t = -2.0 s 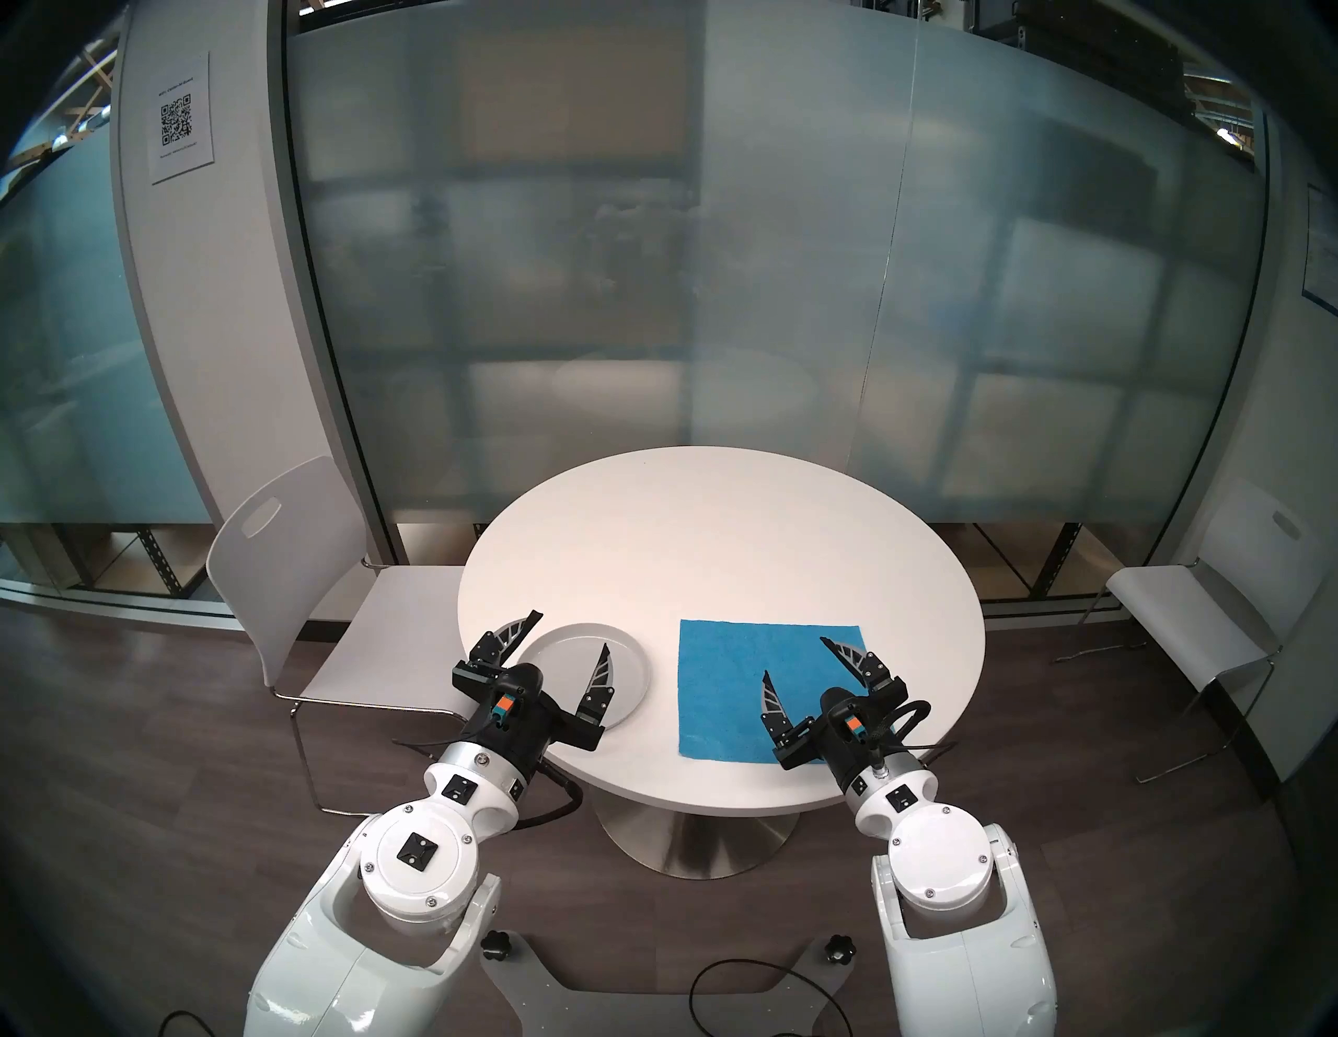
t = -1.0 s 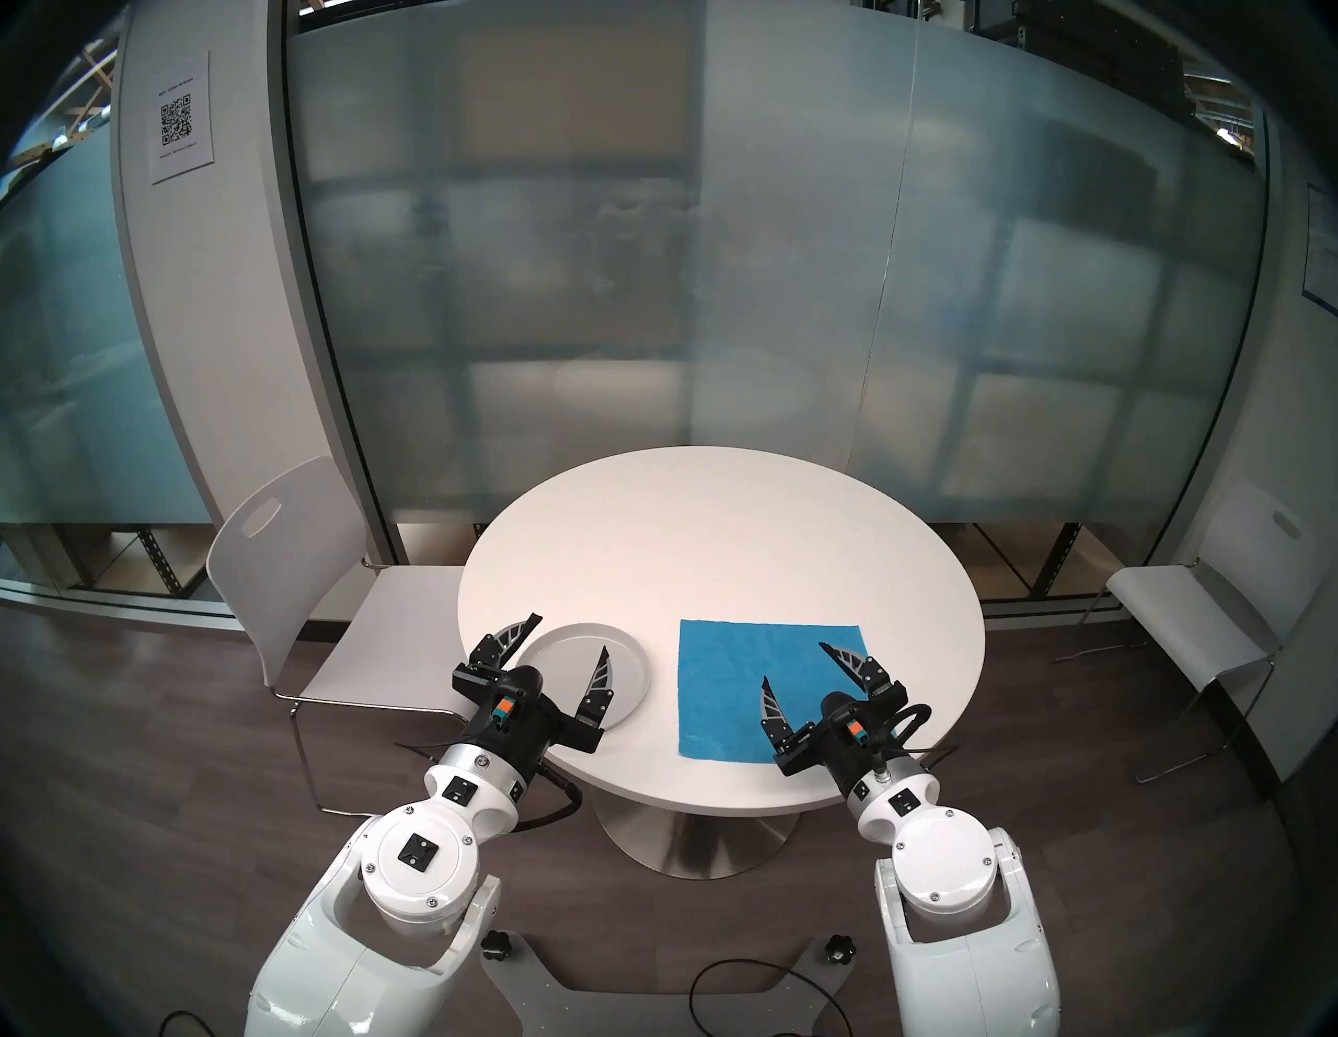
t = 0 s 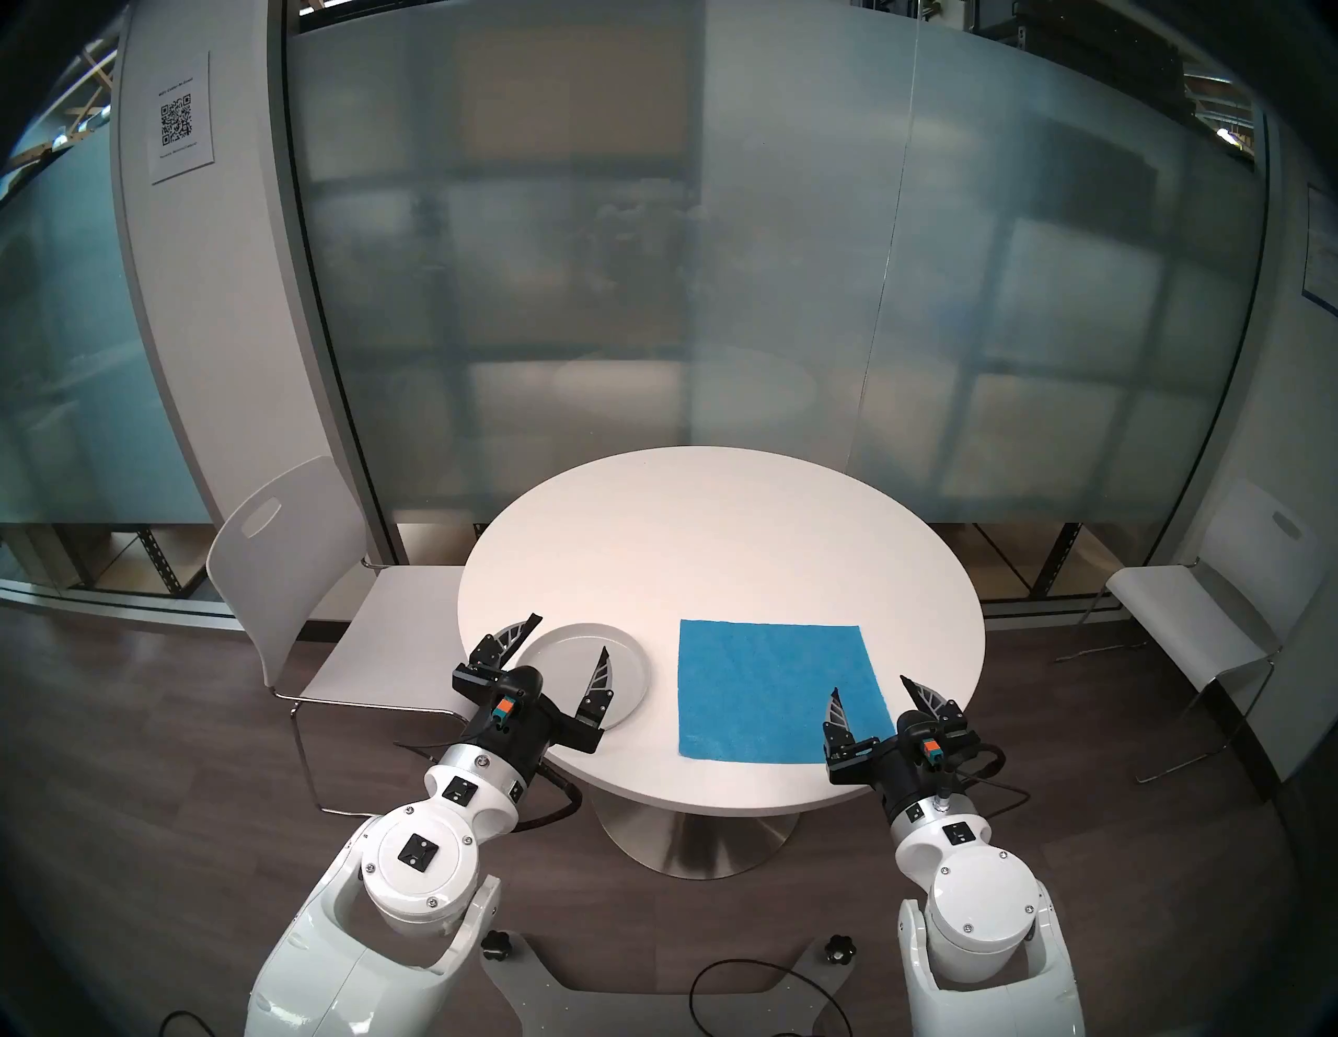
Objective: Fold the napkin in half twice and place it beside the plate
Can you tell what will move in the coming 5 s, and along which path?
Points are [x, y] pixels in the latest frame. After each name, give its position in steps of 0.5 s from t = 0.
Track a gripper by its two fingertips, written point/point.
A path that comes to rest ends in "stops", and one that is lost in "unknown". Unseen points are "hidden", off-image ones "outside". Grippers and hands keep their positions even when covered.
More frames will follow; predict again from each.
robot's left gripper: [541, 619]/[605, 647] [540, 619]/[605, 647] [540, 619]/[605, 647] [540, 619]/[605, 647] [540, 619]/[605, 647] [540, 619]/[605, 647] [540, 619]/[605, 647] [540, 619]/[605, 647] [540, 619]/[605, 647] [538, 612]/[604, 641] [560, 586]/[624, 615]
robot's right gripper: [898, 680]/[832, 692] [941, 701]/[875, 703] [938, 709]/[873, 711] [936, 727]/[873, 727] [935, 737]/[873, 737] [925, 743]/[864, 744] [911, 745]/[856, 748] [899, 745]/[858, 748] stops

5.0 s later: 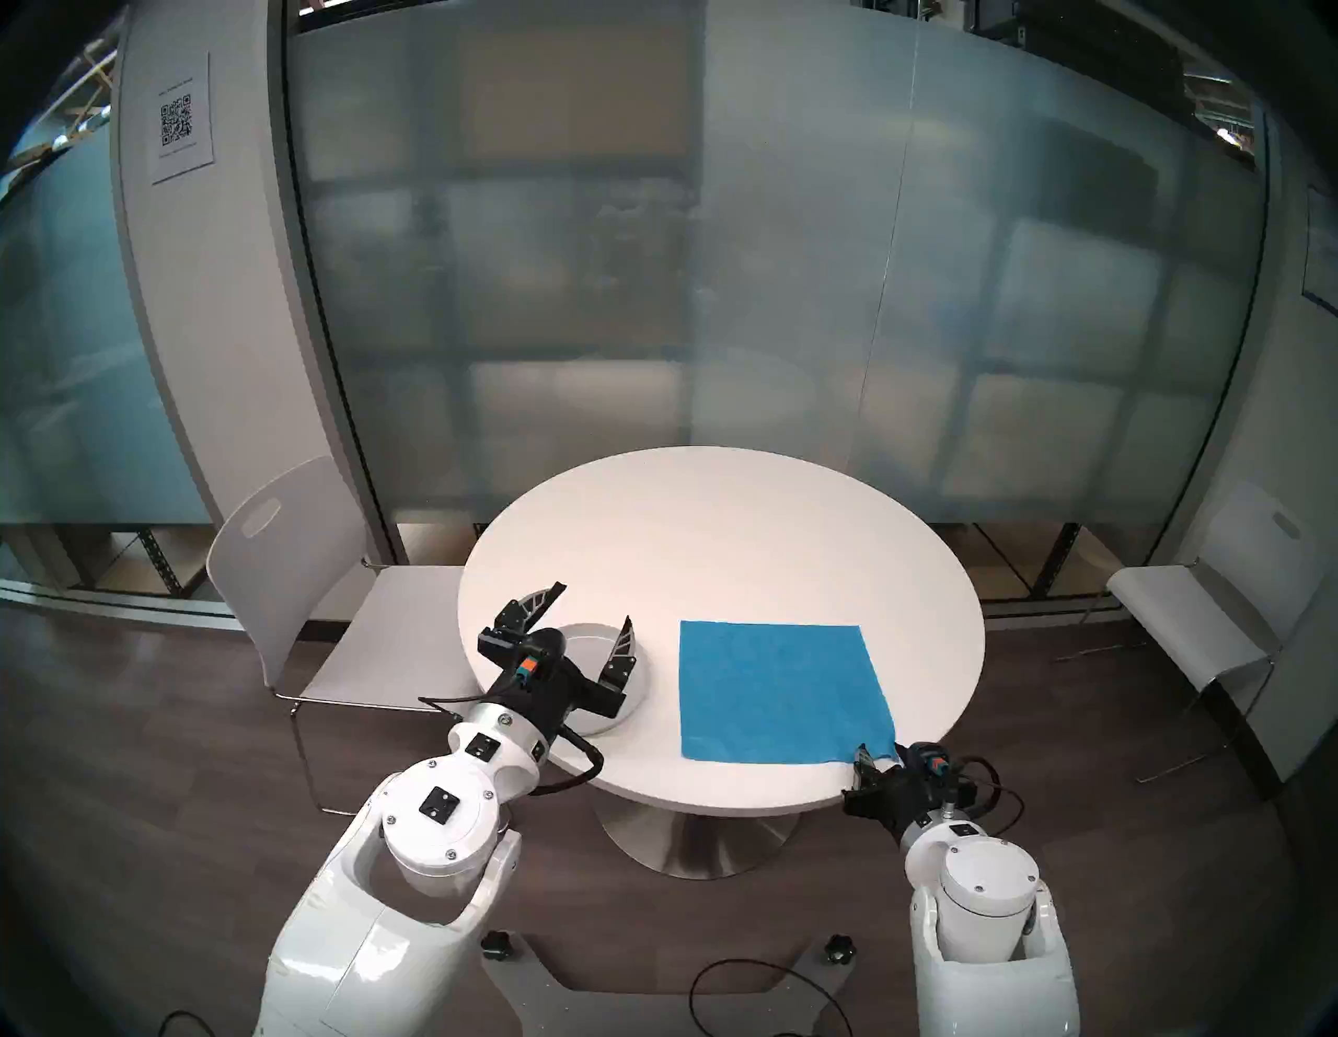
robot's left gripper: [560, 586]/[624, 615] [621, 608]/[679, 643] [660, 657]/[711, 697] [676, 682]/[722, 726] [705, 719]/[707, 721] [698, 734]/[699, 736] stops
robot's right gripper: [895, 747]/[857, 749] [890, 747]/[852, 749] [889, 745]/[850, 748] [890, 744]/[850, 746] [888, 742]/[848, 745] [887, 741]/[848, 743] [882, 740]/[849, 742] [876, 735]/[853, 736] [867, 723]/[844, 725] [858, 712]/[840, 714] [836, 704]/[826, 706]

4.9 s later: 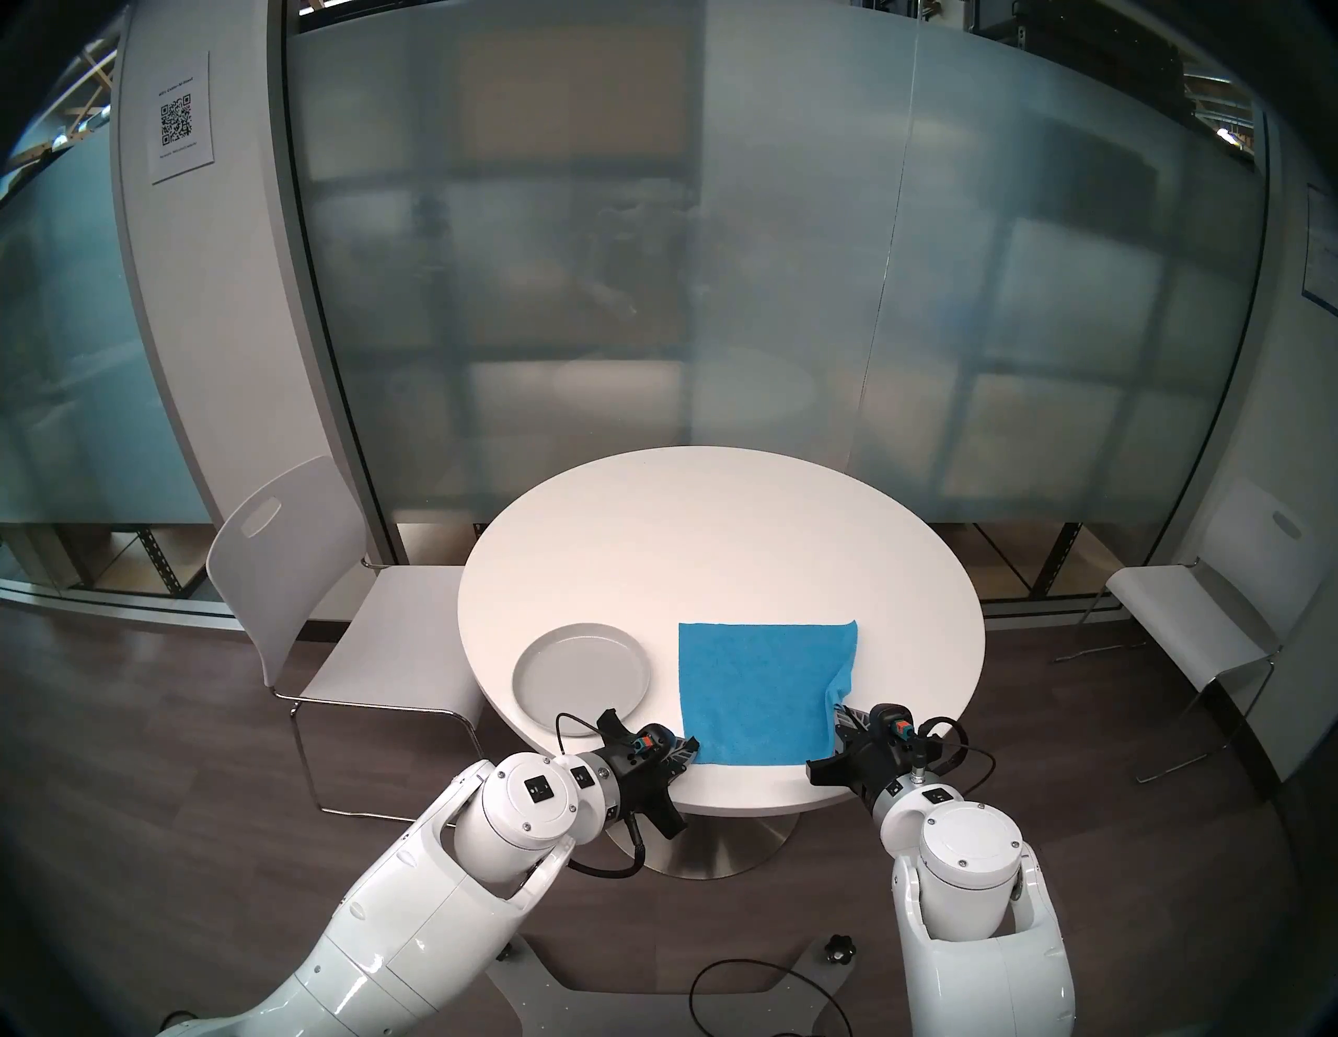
blue cloth napkin: [767, 692] [759, 692] [751, 692] [745, 692] [740, 694] [737, 694] [733, 694] stops
robot's right gripper: [842, 707]/[829, 709] [813, 691]/[806, 693] [787, 687]/[785, 688] [777, 690]/[775, 690] [758, 696]/[756, 697] [748, 695]/[746, 696] [738, 701]/[736, 703] [730, 708]/[728, 709] [724, 718]/[722, 720] [721, 724]/[719, 725] [731, 738]/[730, 740]

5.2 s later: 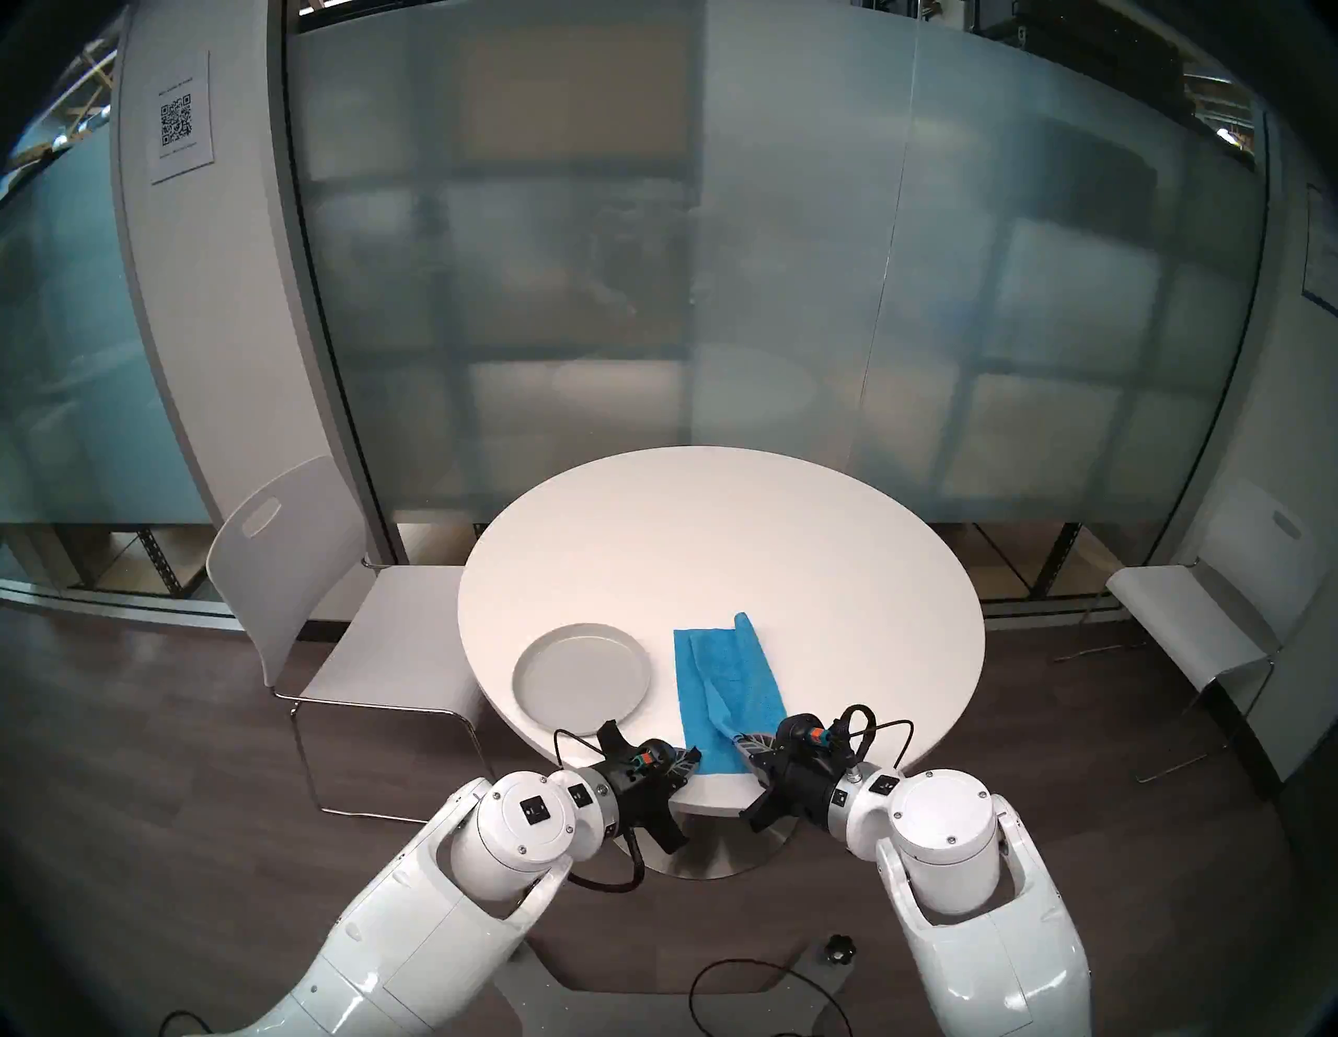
robot's left gripper: [697, 754]/[699, 756] [698, 757]/[699, 759] [687, 757]/[688, 759] [691, 761]/[693, 763] [689, 753]/[690, 755] [681, 740]/[683, 742] [694, 712]/[696, 714] [702, 696]/[704, 698] [705, 663]/[706, 665] [720, 669]/[721, 671] [717, 683]/[718, 685]
robot's right gripper: [737, 738]/[735, 739] [727, 737]/[725, 738] [724, 742]/[722, 743] [719, 751]/[716, 752] [718, 751]/[715, 752] [718, 751]/[716, 753] [720, 756]/[718, 758] [725, 763]/[724, 765] [732, 769]/[730, 771] [739, 774]/[737, 777] [749, 778]/[747, 780]

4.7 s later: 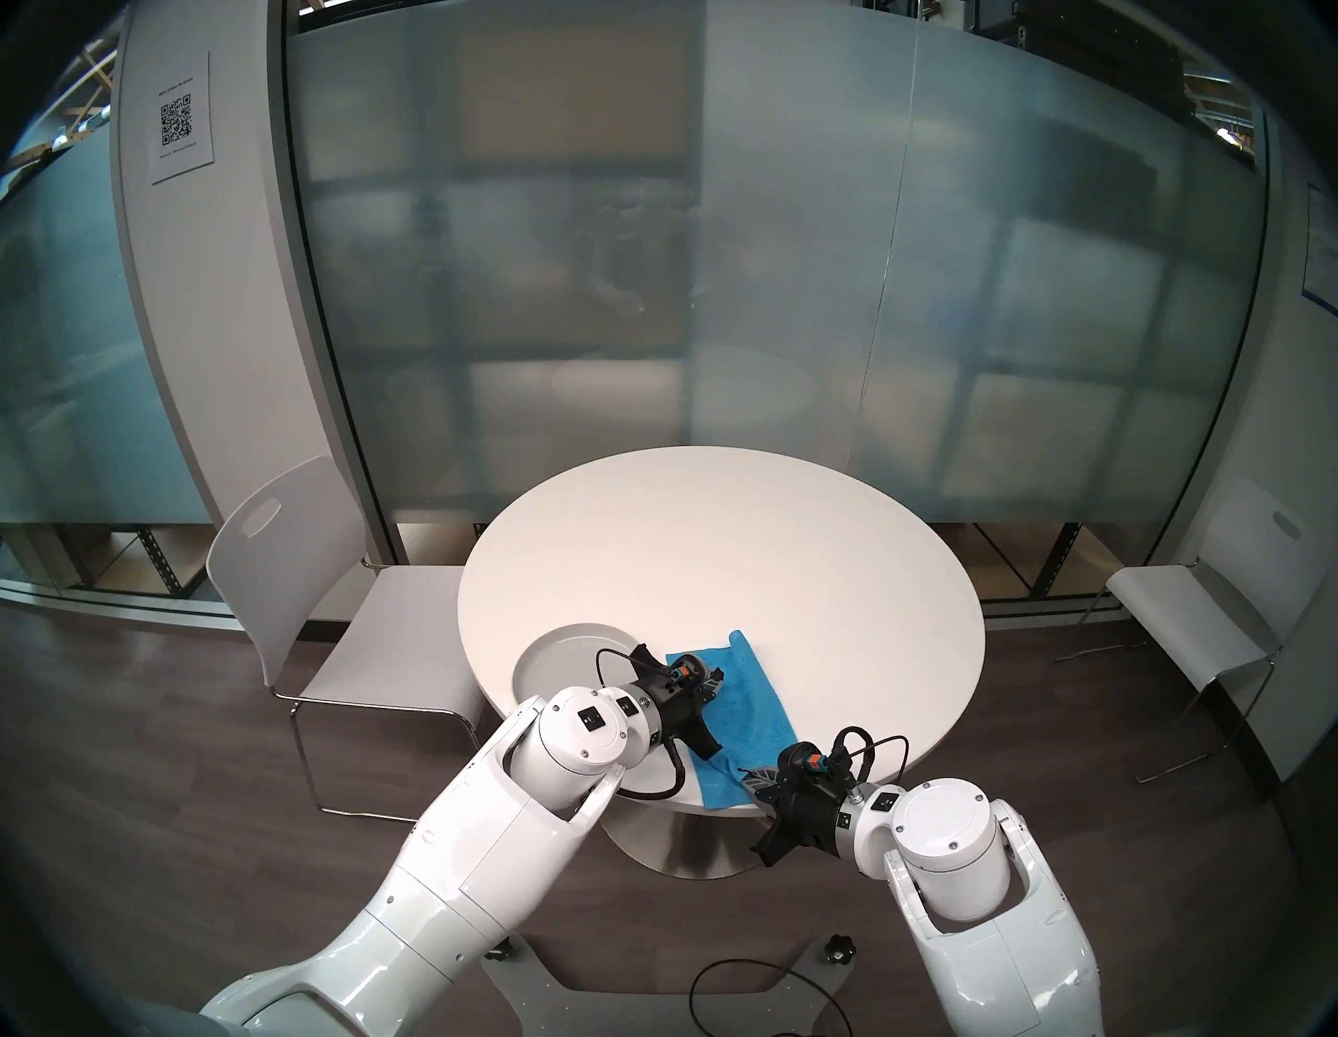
blue cloth napkin: [734, 723] [739, 723] [745, 723] [748, 719] [752, 716] [759, 715] [767, 707] [771, 696] [761, 686] stops
robot's left gripper: [722, 674]/[723, 675] [711, 687]/[712, 688] [704, 685]/[705, 686] [704, 703]/[705, 704] [704, 707]/[705, 709] [708, 706]/[709, 708] [706, 711]/[708, 713] [700, 718]/[701, 719] [700, 706]/[702, 707] [703, 686]/[704, 688] [701, 682]/[703, 684]
robot's right gripper: [743, 776]/[741, 778] [753, 779]/[751, 781] [766, 777]/[764, 779] [777, 766]/[775, 768] [789, 761]/[787, 763] [806, 758]/[800, 764] [822, 733]/[815, 741] [828, 710]/[819, 719] [814, 698]/[805, 709] [811, 702]/[802, 713] [810, 711]/[800, 723]

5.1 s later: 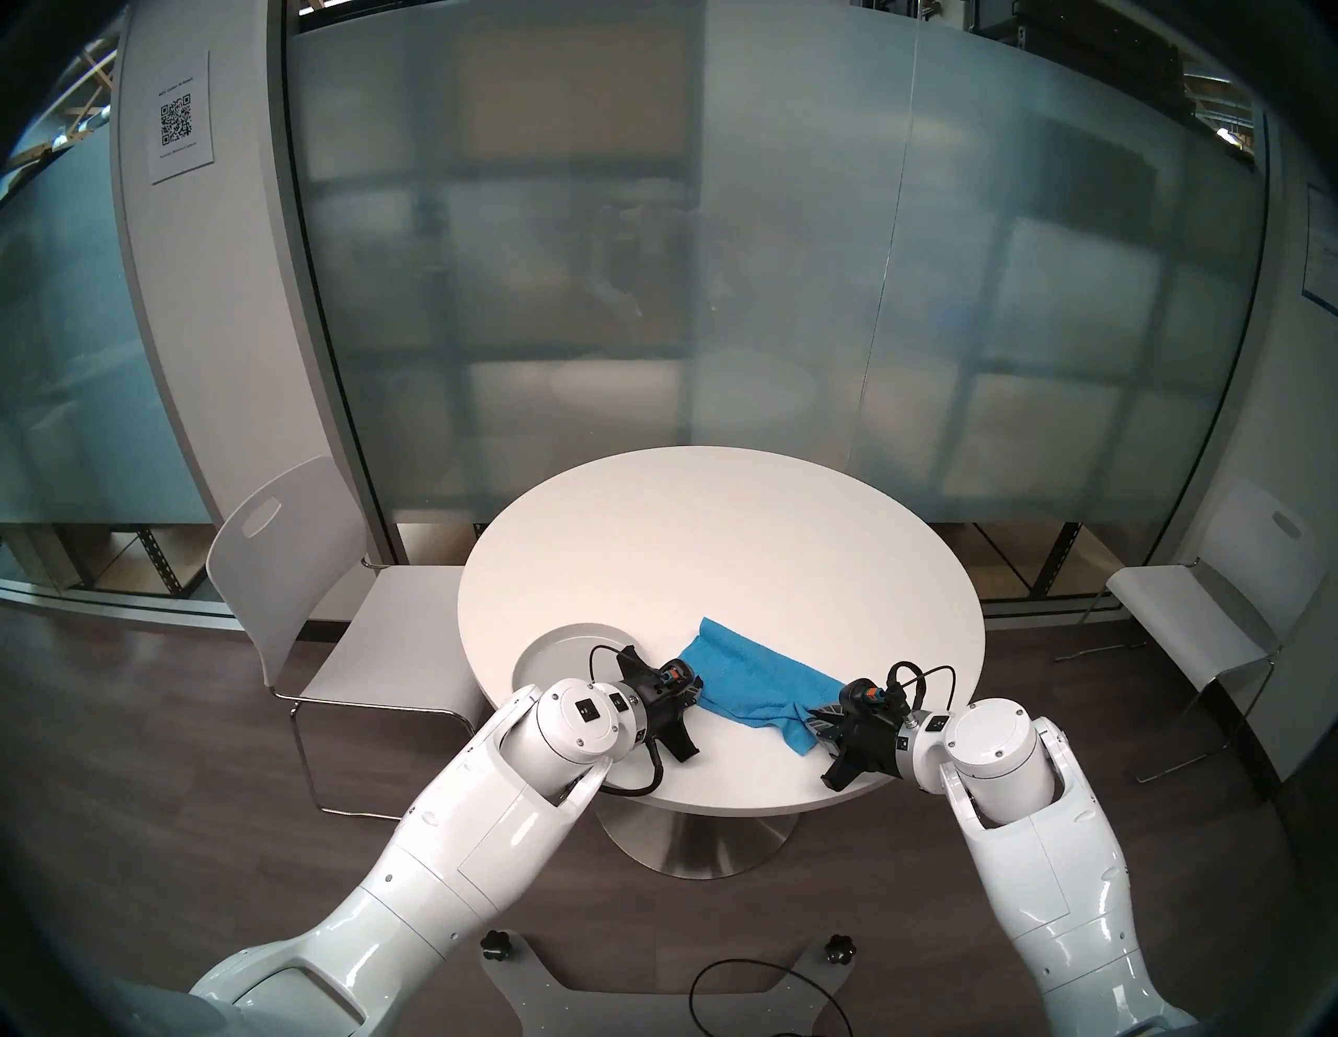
robot's left gripper: [701, 681]/[702, 683] [693, 694]/[695, 695] [702, 708]/[703, 710] [709, 707]/[710, 709] [713, 707]/[714, 709] [713, 705]/[714, 707] [706, 703]/[707, 704] [703, 708]/[705, 710] [697, 713]/[699, 714] [700, 723]/[701, 724] [709, 730]/[711, 731]
robot's right gripper: [810, 712]/[801, 724] [824, 717]/[811, 733] [857, 704]/[822, 747] [878, 702]/[842, 747] [820, 752]/[808, 767] [810, 769]/[803, 778] [819, 761]/[813, 769] [834, 753]/[828, 761] [840, 736]/[834, 743] [830, 724]/[824, 732] [828, 726]/[822, 734]

